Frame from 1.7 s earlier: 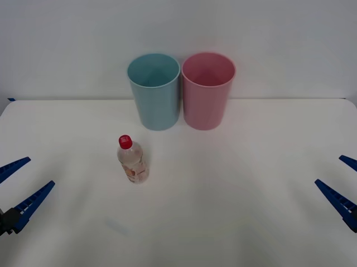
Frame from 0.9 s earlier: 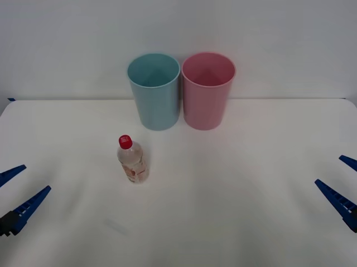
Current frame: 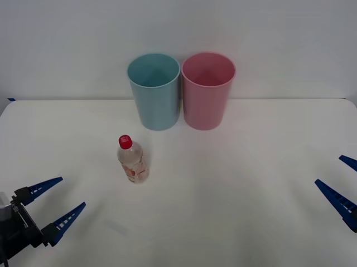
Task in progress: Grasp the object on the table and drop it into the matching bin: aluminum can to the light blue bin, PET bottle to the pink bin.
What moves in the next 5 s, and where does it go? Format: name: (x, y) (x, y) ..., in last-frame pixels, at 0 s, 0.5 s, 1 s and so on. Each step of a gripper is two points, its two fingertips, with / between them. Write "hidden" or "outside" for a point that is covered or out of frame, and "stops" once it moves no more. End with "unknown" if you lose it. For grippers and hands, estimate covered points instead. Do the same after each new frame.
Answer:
clear PET bottle with red cap: (133, 160) (133, 160) (133, 160) (133, 160) (133, 160) (133, 160) (134, 160) (133, 159) (125, 153) (113, 140) (97, 121)
robot's left gripper: (82, 203)/(61, 180) (101, 197)/(82, 174) (119, 187)/(101, 165) (131, 179)/(111, 158) (139, 172)/(120, 151) (151, 170)/(131, 149) (150, 167)/(136, 151) (144, 162)/(140, 157) (140, 158)/(135, 153) (128, 144)/(124, 139) (112, 122)/(107, 118)

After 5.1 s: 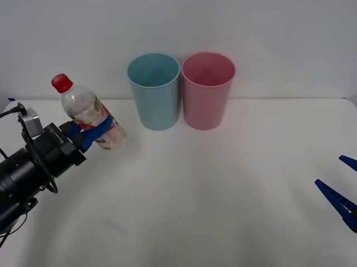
clear PET bottle with red cap: (92, 115) (93, 77) (114, 44) (147, 20) (179, 12) (197, 10) (216, 9) (202, 92) (201, 96) stops
robot's left gripper: (108, 115)/(102, 111) (109, 81)/(103, 77) (128, 40)/(123, 37) (162, 20)/(156, 16) (197, 14)/(191, 10) (225, 14)/(218, 9) (229, 16)/(216, 8) (236, 18)/(206, 1) (218, 20)/(189, 5) (184, 31)/(158, 16) (136, 53)/(113, 34)

